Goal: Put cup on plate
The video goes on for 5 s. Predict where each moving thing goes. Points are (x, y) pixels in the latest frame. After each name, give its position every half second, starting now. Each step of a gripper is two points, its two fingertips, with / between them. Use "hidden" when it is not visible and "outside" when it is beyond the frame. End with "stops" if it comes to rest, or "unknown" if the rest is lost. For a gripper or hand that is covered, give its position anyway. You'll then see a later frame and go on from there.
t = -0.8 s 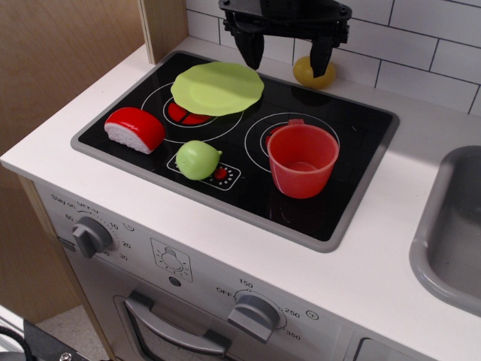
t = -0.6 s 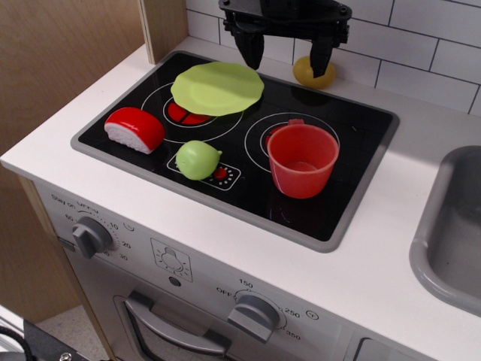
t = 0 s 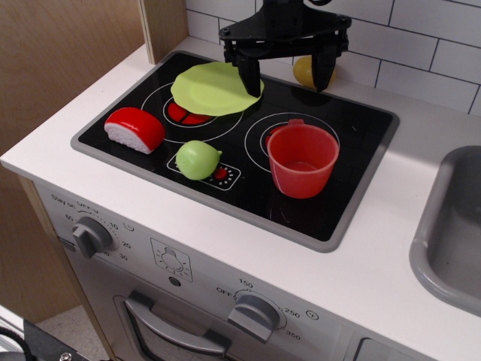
red plastic cup: (302, 159) (302, 159) (302, 159) (302, 159) (302, 160) (306, 158) (287, 115) (251, 91) (222, 67) (217, 60) (219, 68)
black robot gripper: (255, 96)/(320, 92) (261, 105)/(322, 95) (266, 118)/(327, 111) (274, 125)/(322, 121) (284, 129)/(312, 127) (295, 129)/(307, 129) (271, 91)/(283, 90) (231, 73)/(242, 70) (198, 57)/(208, 53) (187, 56)/(200, 50) (183, 63)/(210, 52)

